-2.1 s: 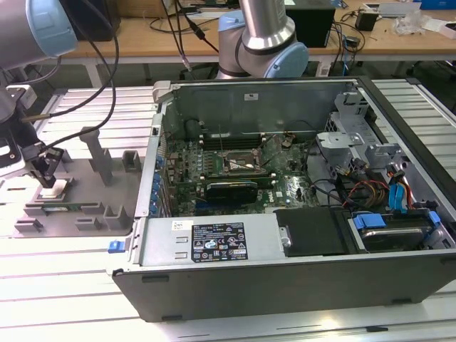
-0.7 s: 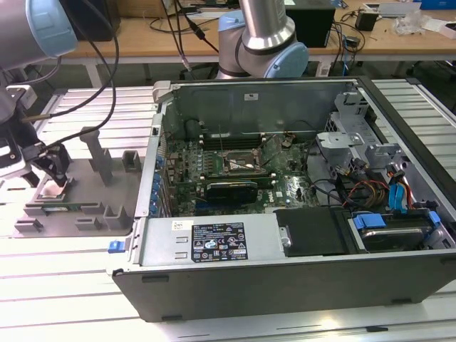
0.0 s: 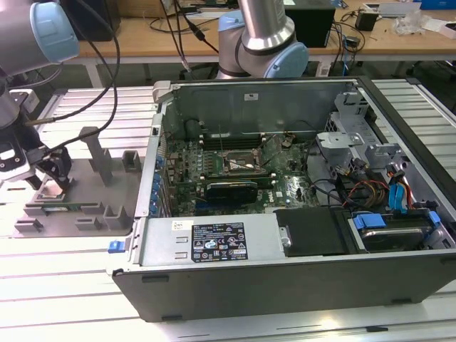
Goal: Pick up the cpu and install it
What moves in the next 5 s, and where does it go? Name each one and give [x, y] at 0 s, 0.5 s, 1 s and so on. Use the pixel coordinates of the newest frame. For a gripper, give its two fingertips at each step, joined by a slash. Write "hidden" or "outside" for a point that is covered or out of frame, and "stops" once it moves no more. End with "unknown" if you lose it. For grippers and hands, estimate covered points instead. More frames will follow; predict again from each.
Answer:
CPU with white grip block: [53, 190] [53, 190] [53, 190] [53, 190] [53, 190] [53, 190] [53, 190] [52, 189] [48, 183] [43, 178] [39, 172]
gripper: [67, 190]/[42, 191] [68, 190]/[43, 191] [69, 191]/[44, 192] [69, 191]/[45, 193] [69, 191]/[45, 193] [70, 192]/[45, 193] [69, 192]/[46, 193] [68, 192]/[47, 193] [66, 189]/[45, 191] [61, 181]/[38, 182] [57, 176]/[34, 177]

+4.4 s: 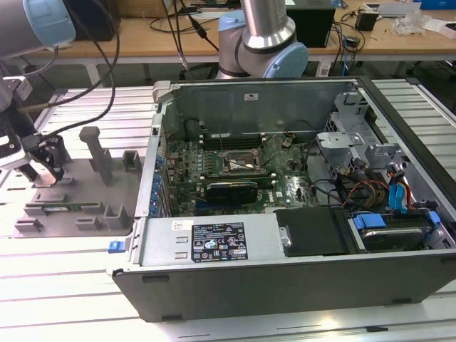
CPU with white grip block: [44, 179] [40, 173] [36, 167] [32, 161] [28, 155] [23, 149] [17, 141] [12, 132] [7, 122] [2, 111] [0, 103]
gripper: [61, 182]/[39, 183] [58, 177]/[35, 178] [54, 171]/[30, 172] [51, 166]/[26, 167] [46, 160]/[22, 161] [43, 154]/[17, 155] [37, 145]/[11, 147] [31, 137]/[4, 138] [25, 128]/outside [19, 119]/outside [12, 109]/outside

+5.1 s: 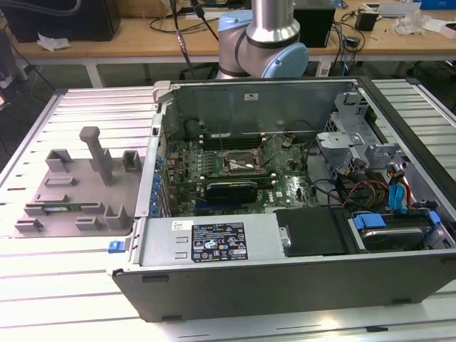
CPU with white grip block: [0, 101] hidden hidden hidden hidden hidden [0, 72] [1, 72] [4, 72] [8, 72] [14, 72]
gripper: [10, 107]/outside [2, 94]/outside outside outside [0, 81]/outside [6, 81]/outside [12, 80]/outside [18, 80]/outside [24, 80]/outside [30, 80]/outside [34, 80]/[2, 81]

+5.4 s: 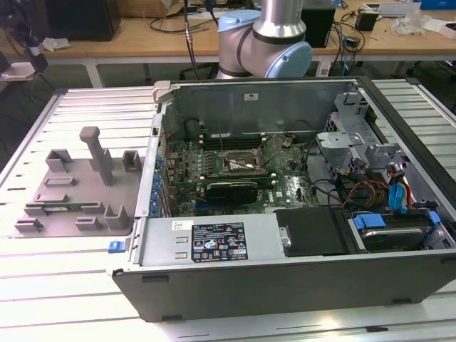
CPU with white grip block: [19, 71] [26, 71] [36, 71] [47, 71] [57, 71] [67, 71] [79, 71] [91, 71] [103, 71] [116, 71] [128, 71]
gripper: [40, 79]/[8, 81] [49, 79]/[17, 80] [59, 79]/[27, 80] [70, 78]/[39, 80] [79, 78]/[47, 80] [88, 78]/[57, 79] [102, 78]/[71, 79] [111, 78]/[80, 79] [122, 78]/[90, 79] [137, 78]/[106, 79] [149, 78]/[118, 79]

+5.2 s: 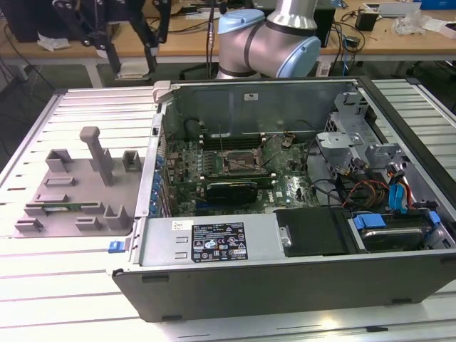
CPU with white grip block: [133, 71] [150, 72] [164, 74] [177, 76] [183, 77] [189, 78] [195, 79] [201, 86] [204, 94] [206, 98] [207, 101]
gripper: [154, 78]/[124, 80] [169, 79]/[139, 81] [181, 81]/[152, 82] [193, 83]/[164, 84] [208, 85]/[179, 86] [213, 86]/[184, 87] [213, 86]/[184, 87] [215, 91]/[186, 92] [220, 100]/[192, 101] [221, 104]/[194, 105] [222, 107]/[195, 108]

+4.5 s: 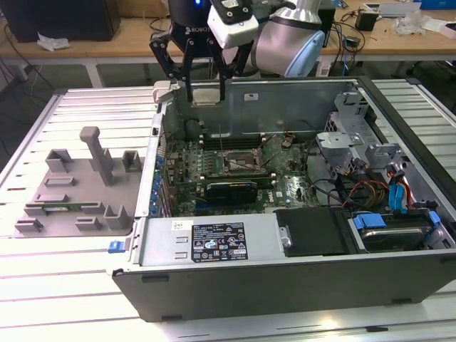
CPU with white grip block: [206, 98] [207, 101] [209, 106] [211, 112] [214, 117] [216, 120] [219, 124] [224, 128] [228, 130] [234, 131] [243, 132]
gripper: [221, 104]/[194, 105] [222, 107]/[195, 108] [223, 111]/[196, 112] [225, 116]/[199, 117] [228, 121]/[203, 122] [230, 125]/[205, 126] [233, 129]/[209, 130] [236, 131]/[212, 132] [241, 133]/[217, 134] [247, 134]/[224, 135] [255, 135]/[233, 136]

